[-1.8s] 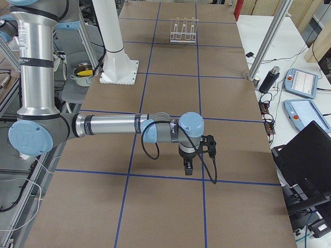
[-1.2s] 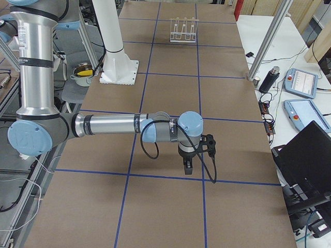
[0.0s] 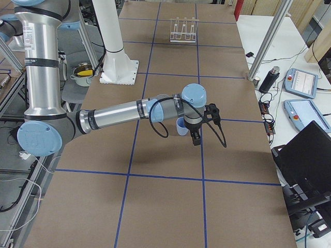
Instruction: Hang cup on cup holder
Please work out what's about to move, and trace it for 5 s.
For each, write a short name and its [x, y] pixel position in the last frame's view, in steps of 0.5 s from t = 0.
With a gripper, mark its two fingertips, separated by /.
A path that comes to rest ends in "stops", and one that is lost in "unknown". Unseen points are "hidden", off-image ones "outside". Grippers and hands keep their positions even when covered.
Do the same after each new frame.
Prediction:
robot's left gripper: outside outside outside outside outside outside outside outside outside outside [197, 2]/[197, 1]
robot's right gripper: [190, 126]/[195, 142] [188, 123]/[194, 139] [189, 115]/[194, 129] [188, 116]/[193, 130] [186, 119]/[190, 133] [185, 123]/[188, 134] [183, 126]/[185, 134] [184, 127]/[184, 127] [183, 111]/[183, 111] [193, 82]/[193, 83] [196, 61]/[196, 62]

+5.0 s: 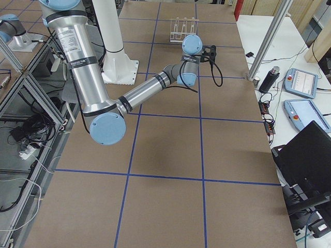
light blue cup: hidden [183, 31] [176, 27] [168, 22] [164, 18] stops
robot's left gripper: [197, 1]/[198, 1] [191, 11]/[194, 5] [176, 21]/[180, 13] [175, 20]/[180, 10] [175, 18]/[179, 6] [173, 20]/[177, 7] [169, 22]/[173, 9] [168, 21]/[172, 8] stops
robot's right gripper: [196, 62]/[196, 63] [184, 42]/[183, 43] [168, 26]/[168, 27] [164, 24]/[163, 25] [162, 25]/[162, 26] [162, 23]/[162, 24] [163, 22]/[163, 23] [162, 25]/[162, 25] stops

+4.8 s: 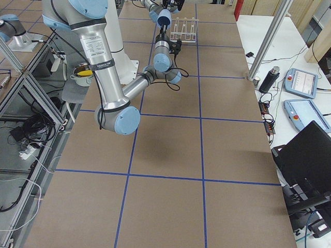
light blue cup: [164, 18] [165, 17] [165, 17] [166, 17] [166, 17] [167, 17] [167, 17] [167, 18] [172, 19] [177, 21] [180, 23]
robot's left gripper: [167, 21]/[171, 8] [166, 21]/[170, 9] [166, 20]/[170, 9] [166, 20]/[169, 10] [166, 19]/[169, 10] [166, 20]/[169, 10] [166, 20]/[169, 10] [166, 19]/[170, 10] [167, 20]/[171, 11] [175, 20]/[179, 12] [180, 22]/[183, 17]
robot's right gripper: [163, 25]/[163, 26] [163, 25]/[163, 26] [164, 25]/[164, 25] [165, 24]/[164, 25] [166, 23]/[165, 26] [167, 20]/[164, 31] [167, 19]/[164, 33] [167, 24]/[163, 37] [169, 31]/[165, 44] [179, 42]/[176, 56] [192, 52]/[190, 69]

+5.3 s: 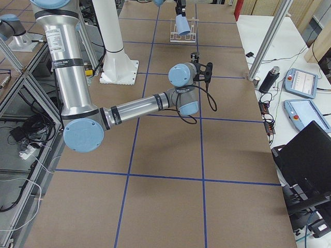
light blue cup: [182, 25] [188, 21] [195, 17] [197, 13] [197, 13] [198, 16] [199, 19] [198, 20] stops
robot's left gripper: [181, 21]/[183, 17] [188, 17]/[190, 15] [195, 11]/[196, 11] [198, 5]/[199, 7] [196, 5]/[197, 9] [198, 9]/[198, 13] [200, 12]/[200, 16] [200, 14]/[200, 18] stops
robot's right gripper: [199, 58]/[197, 76] [217, 71]/[216, 90] [234, 99]/[236, 117] [227, 125]/[235, 138] [210, 120]/[217, 132] [197, 116]/[202, 129] stops

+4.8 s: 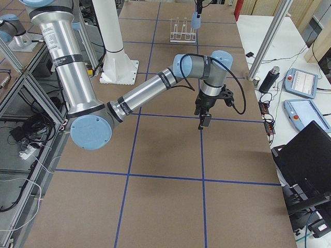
light blue cup: [196, 21] [196, 22] [194, 25] [193, 29] [191, 32] stops
robot's left gripper: [198, 14]/[198, 18] [198, 15]/[198, 19] [198, 15]/[198, 20] [198, 13]/[199, 19] [200, 3]/[200, 9] outside outside stops
robot's right gripper: [196, 115]/[200, 129] [196, 115]/[200, 128] [196, 115]/[200, 128] [195, 113]/[199, 127] [192, 122]/[195, 137] [182, 142]/[185, 159] [177, 154]/[178, 171] stops

